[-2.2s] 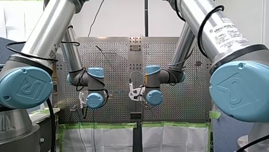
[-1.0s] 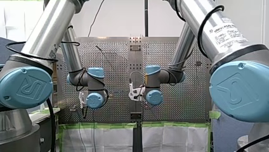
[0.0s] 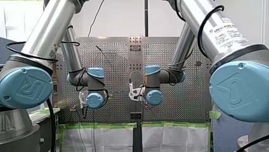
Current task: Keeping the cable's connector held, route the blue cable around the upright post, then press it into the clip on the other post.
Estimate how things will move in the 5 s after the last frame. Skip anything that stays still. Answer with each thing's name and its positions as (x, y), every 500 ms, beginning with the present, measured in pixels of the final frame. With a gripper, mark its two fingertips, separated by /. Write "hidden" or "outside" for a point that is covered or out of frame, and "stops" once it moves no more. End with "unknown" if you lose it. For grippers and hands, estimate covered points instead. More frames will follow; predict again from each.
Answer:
left gripper: (111, 94)/(111, 97) (111, 94)/(111, 97) (111, 94)/(111, 97) (111, 94)/(111, 97) (111, 94)/(111, 97) (111, 94)/(111, 97) (111, 95)/(111, 98) (110, 99)/(110, 102) (110, 103)/(110, 105) (109, 98)/(109, 101) (107, 90)/(107, 93)
right gripper: (142, 92)/(142, 94) (142, 92)/(142, 94) (142, 92)/(142, 94) (142, 92)/(142, 94) (142, 92)/(142, 94) (142, 92)/(142, 94) (141, 92)/(141, 94) (140, 96)/(140, 98) (140, 100)/(140, 102) (140, 93)/(140, 96) (139, 79)/(139, 82)

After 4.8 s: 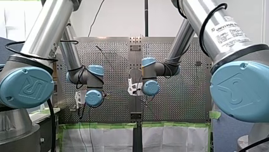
blue cable: (92, 116) (91, 109) (91, 101) (92, 95) (90, 90) (89, 86) (87, 83) (83, 84) (80, 86) (79, 88) (83, 91)
left gripper: (108, 94)/(108, 97) (105, 83)/(105, 86) (105, 70)/(105, 72) (105, 55)/(105, 58) (104, 41)/(104, 44) (101, 32)/(101, 35) (98, 25)/(98, 28) (93, 28)/(94, 31) (90, 34)/(90, 37) (90, 39)/(90, 42) (91, 44)/(92, 46)
right gripper: (139, 86)/(139, 88) (138, 69)/(138, 72) (138, 57)/(138, 60) (136, 53)/(136, 56) (133, 51)/(133, 53) (130, 46)/(130, 48) (127, 41)/(127, 44) (124, 41)/(124, 44) (122, 42)/(122, 44) (121, 42)/(121, 44) (121, 45)/(121, 47)

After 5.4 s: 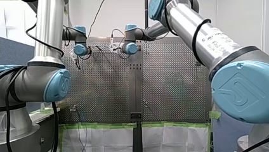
blue cable: (85, 92) (87, 94) (89, 95) (92, 93) (95, 92) (97, 91) (100, 90) (103, 91) (106, 92) (108, 93) (109, 94)
left gripper: (92, 47)/(93, 50) (94, 49)/(94, 52) (94, 50)/(95, 52) (95, 52)/(96, 54) stops
right gripper: (121, 47)/(121, 50) (122, 54)/(122, 57) (124, 60)/(124, 63) (125, 73)/(125, 75) (127, 86)/(127, 89) (130, 101)/(130, 103) (133, 115)/(133, 117) (140, 126)/(140, 128) (146, 135)/(146, 137) (151, 141)/(151, 144) (155, 146)/(155, 148)

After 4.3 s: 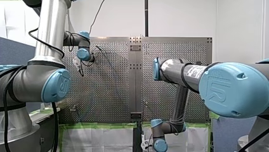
right gripper: (150, 139)/(150, 142) (153, 144)/(153, 146) (156, 144)/(156, 147) (157, 138)/(157, 141) (158, 132)/(158, 135) (159, 126)/(159, 129) (160, 119)/(160, 121) (160, 110)/(160, 112) (161, 102)/(161, 104) (162, 96)/(162, 99) (160, 99)/(160, 102)

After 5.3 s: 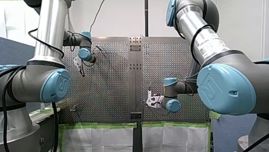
left gripper: (96, 54)/(98, 56) (95, 56)/(98, 59) (93, 60)/(96, 63) (91, 64)/(95, 67) (88, 67)/(92, 71) (89, 69)/(92, 73) (90, 71)/(93, 75) (90, 66)/(93, 70) (91, 63)/(93, 67) (91, 59)/(94, 63) (91, 53)/(93, 56)

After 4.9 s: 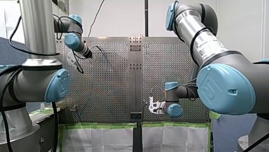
left gripper: (91, 54)/(93, 58) (92, 47)/(94, 51) (92, 39)/(94, 43) (93, 42)/(94, 45) (93, 44)/(94, 47) (91, 42)/(92, 47) (91, 42)/(92, 46) (94, 42)/(94, 46) (100, 43)/(99, 47) (106, 45)/(105, 50) (111, 48)/(111, 52)

